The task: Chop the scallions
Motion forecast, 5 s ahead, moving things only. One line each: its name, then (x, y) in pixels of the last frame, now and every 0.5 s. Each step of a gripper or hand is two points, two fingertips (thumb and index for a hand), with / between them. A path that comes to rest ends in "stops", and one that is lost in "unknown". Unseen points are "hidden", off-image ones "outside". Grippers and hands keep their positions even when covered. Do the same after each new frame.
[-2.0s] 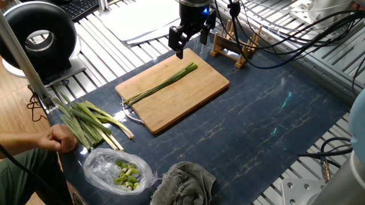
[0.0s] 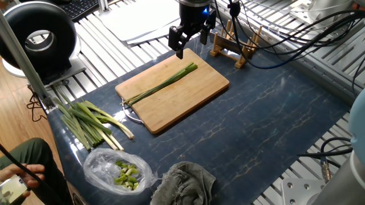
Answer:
hand on the left: (44, 168)/(43, 177) (35, 169)/(47, 177) (30, 173)/(46, 181) (29, 176)/(43, 186) (33, 171)/(42, 178) (45, 154)/(49, 158) (59, 138)/(60, 143) (59, 138)/(60, 143) (62, 139)/(65, 143) (64, 140)/(68, 142) (64, 141)/(68, 143)
hand on the right: outside outside outside outside outside outside (111, 189)/(118, 195) (119, 188)/(123, 196) stops
gripper: (181, 56)/(203, 44) (181, 56)/(203, 44) (181, 56)/(203, 44) (198, 56)/(199, 56) (206, 54)/(206, 54) (220, 47)/(220, 46) (222, 44)/(222, 44) (222, 43)/(223, 42) (222, 42)/(222, 41) (223, 41)/(224, 41) (220, 41)/(227, 33)

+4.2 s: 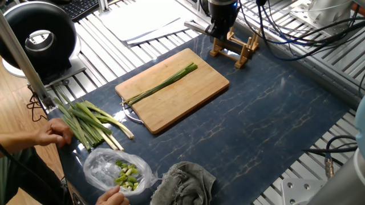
gripper: (223, 41)/(223, 41) (223, 41)/(224, 41) (220, 40)/(227, 31) (224, 37)/(229, 27) (226, 38)/(231, 28) (225, 42)/(230, 32) (224, 44)/(228, 34) (224, 44)/(228, 35) (225, 43)/(228, 37) (227, 41)/(227, 41) (229, 39)/(229, 38)

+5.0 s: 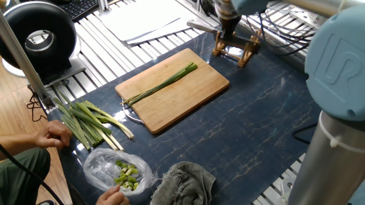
steel cleaver: (228, 38) (230, 26) (211, 35) (209, 35) (210, 39) (210, 42) (207, 41) (195, 40) (187, 45) (185, 48) (186, 50)
gripper: (229, 39)/(229, 38) (233, 24)/(233, 24) (212, 35)/(212, 35) (209, 35)/(210, 34) (208, 38)/(208, 38) (209, 40)/(209, 40) (206, 39)/(206, 38) (192, 38)/(193, 38) (186, 43)/(186, 43) (184, 46)/(184, 45) (185, 48)/(185, 48)

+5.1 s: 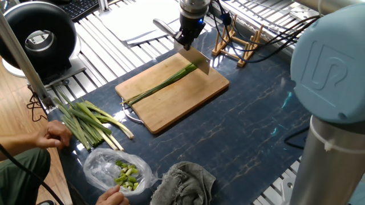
steel cleaver: (186, 50) (188, 52) (188, 54) (189, 55) (189, 56) (188, 56) (188, 56) (182, 53) (178, 51) stops
thin bundle of green scallions: (163, 84) (163, 84) (163, 84) (163, 85) (163, 85) (162, 85) (162, 85) (158, 84) (156, 84) stops
gripper: (186, 48)/(186, 48) (187, 51)/(188, 50) (188, 53)/(188, 53) (188, 54)/(188, 54) (188, 54)/(188, 54) (187, 54)/(187, 54) (185, 53)/(185, 53) (181, 51)/(182, 50) (176, 48)/(176, 48) (175, 49)/(175, 49) (176, 52)/(177, 52)

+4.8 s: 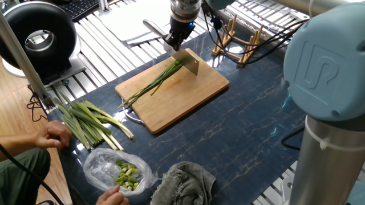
steel cleaver: (176, 51) (179, 54) (182, 56) (184, 58) (185, 59) (185, 59) (177, 55) (173, 52) (176, 52) (182, 52) (186, 51)
hand on the left: (61, 145)/(66, 145) (61, 145)/(66, 145) (61, 145)/(66, 145) (60, 143)/(64, 145) (59, 141)/(62, 146) (59, 141)/(62, 146) (59, 141)/(62, 146) (59, 141)/(62, 146) (61, 141)/(65, 144) (65, 144)/(71, 144) (68, 147)/(73, 146)
hand on the right: (119, 187)/(123, 194) outside outside outside outside outside outside (128, 200)/(129, 204) (134, 197)/(136, 203) (143, 196)/(144, 202) (141, 199)/(142, 204)
gripper: (175, 50)/(175, 50) (178, 53)/(178, 53) (181, 55)/(181, 54) (185, 56)/(185, 55) (185, 57)/(185, 57) (182, 56)/(182, 56) (176, 52)/(177, 52) (173, 51)/(173, 50) (175, 51)/(176, 51) (180, 50)/(181, 50) (185, 49)/(185, 49)

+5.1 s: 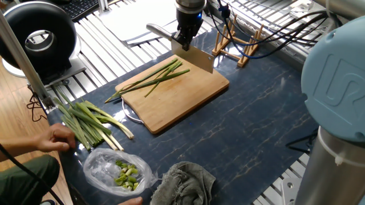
steel cleaver: (186, 51) (184, 52) (182, 52) (180, 53) (178, 53) (178, 51) (180, 52) (181, 55) stops
hand on the left: (68, 147)/(74, 146) (79, 122)/(86, 115) (162, 80)/(157, 64) (167, 79)/(165, 69) (168, 80)/(166, 72) (161, 84)/(157, 76) (120, 106)/(123, 96) (106, 101)/(107, 93) (152, 84)/(150, 78) (173, 77)/(171, 71) (172, 76)/(171, 71)
gripper: (185, 49)/(185, 49) (183, 50)/(184, 50) (181, 48)/(181, 48) (180, 47)/(180, 47) (178, 51)/(179, 51) (177, 48)/(178, 48) (179, 48)/(179, 48) (180, 53)/(181, 53) stops

